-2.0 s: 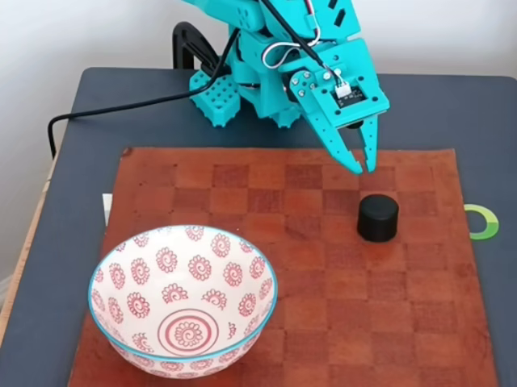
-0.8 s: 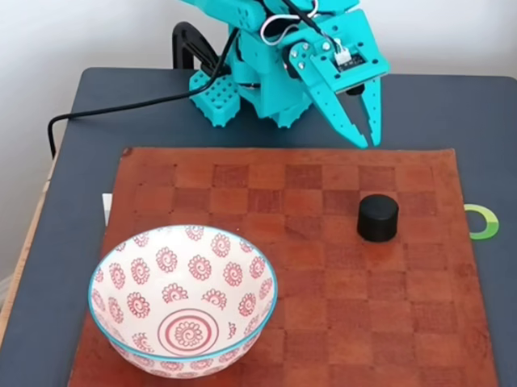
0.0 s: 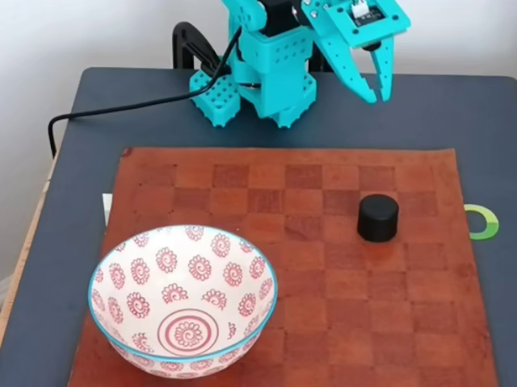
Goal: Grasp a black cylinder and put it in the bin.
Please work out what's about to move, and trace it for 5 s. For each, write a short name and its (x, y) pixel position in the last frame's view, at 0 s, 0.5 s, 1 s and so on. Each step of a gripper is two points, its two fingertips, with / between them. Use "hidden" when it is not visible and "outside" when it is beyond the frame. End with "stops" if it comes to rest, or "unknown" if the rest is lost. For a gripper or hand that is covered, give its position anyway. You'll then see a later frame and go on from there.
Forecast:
black cylinder: (378, 218) (378, 218) (378, 218) (378, 218) (378, 218) (377, 218) (355, 215) (301, 209) (247, 203) (187, 264) (177, 285)
gripper: (379, 104)/(379, 104) (405, 131)/(404, 131) (431, 182)/(403, 188) (423, 199)/(372, 208) (406, 212)/(357, 219) (399, 216)/(371, 220) (404, 207)/(378, 210) (378, 183)/(350, 187) (276, 206)/(246, 210) (222, 264)/(192, 268) (213, 288)/(178, 292)

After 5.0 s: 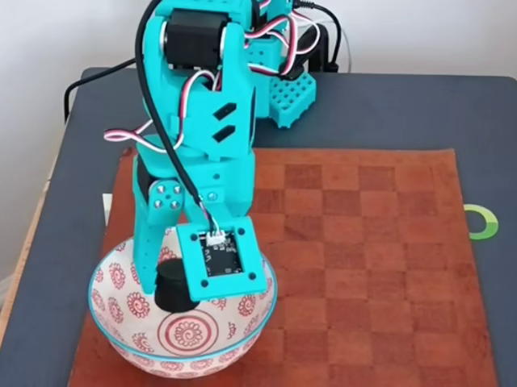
black cylinder: (177, 285) (183, 304) (188, 322) (191, 329) stops
gripper: (213, 288)/(178, 292) (213, 275)/(173, 279) (237, 201)/(221, 202) (286, 120)/(285, 120) (338, 86)/(337, 86) (370, 102)/(370, 102) (387, 146)/(387, 146) (387, 158)/(387, 158) (381, 166)/(381, 166) (371, 169)/(371, 169) (372, 169)/(371, 169)

